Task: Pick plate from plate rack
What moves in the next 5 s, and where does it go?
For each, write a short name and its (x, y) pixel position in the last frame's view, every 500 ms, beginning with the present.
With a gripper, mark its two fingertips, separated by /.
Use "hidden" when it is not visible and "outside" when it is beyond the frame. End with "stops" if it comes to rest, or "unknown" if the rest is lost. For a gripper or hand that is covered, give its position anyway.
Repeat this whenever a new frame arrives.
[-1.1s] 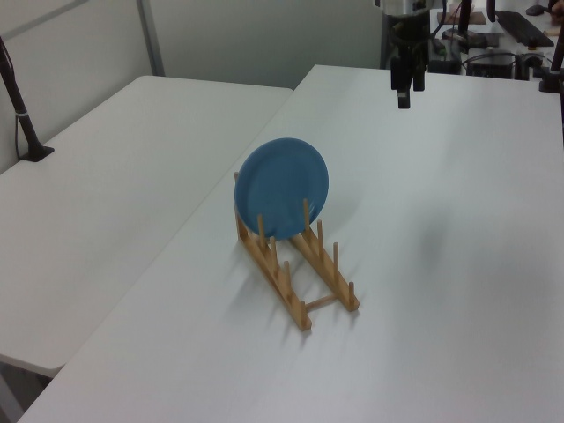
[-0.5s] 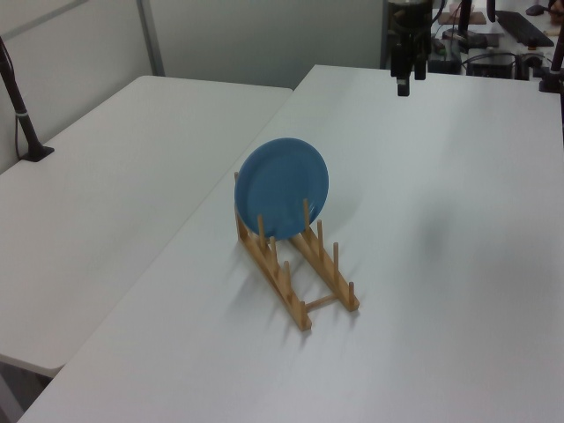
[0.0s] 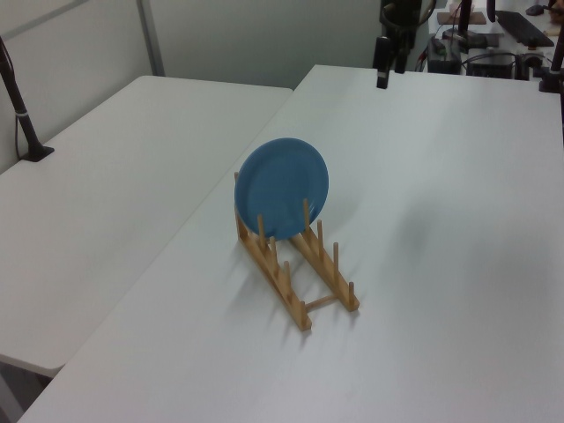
blue plate: (282, 189) (282, 189) (282, 189) (282, 189) (282, 189) (285, 183) (274, 174) (269, 143) (274, 105) (354, 139) (399, 170)
wooden plate rack: (291, 252) (291, 252) (291, 252) (291, 252) (291, 252) (291, 250) (274, 252) stops
black robot gripper: (382, 87)/(399, 72) (344, 83)/(350, 69) (310, 103)/(319, 94) (293, 140)/(303, 138) (293, 148)/(302, 150) (293, 144)/(306, 148) (291, 135)/(303, 141) (291, 109)/(298, 111) (304, 79)/(305, 75) (372, 115)/(374, 108) (408, 146)/(410, 139)

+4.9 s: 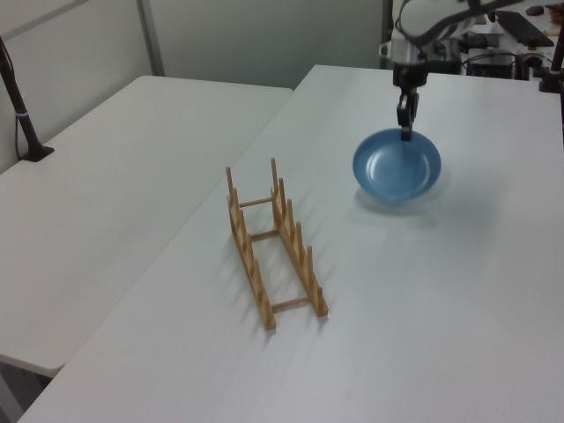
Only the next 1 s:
blue plate: (397, 166) (406, 181) (407, 183)
black robot gripper: (405, 140)/(407, 133) (414, 160)/(416, 154) (410, 141)/(418, 125)

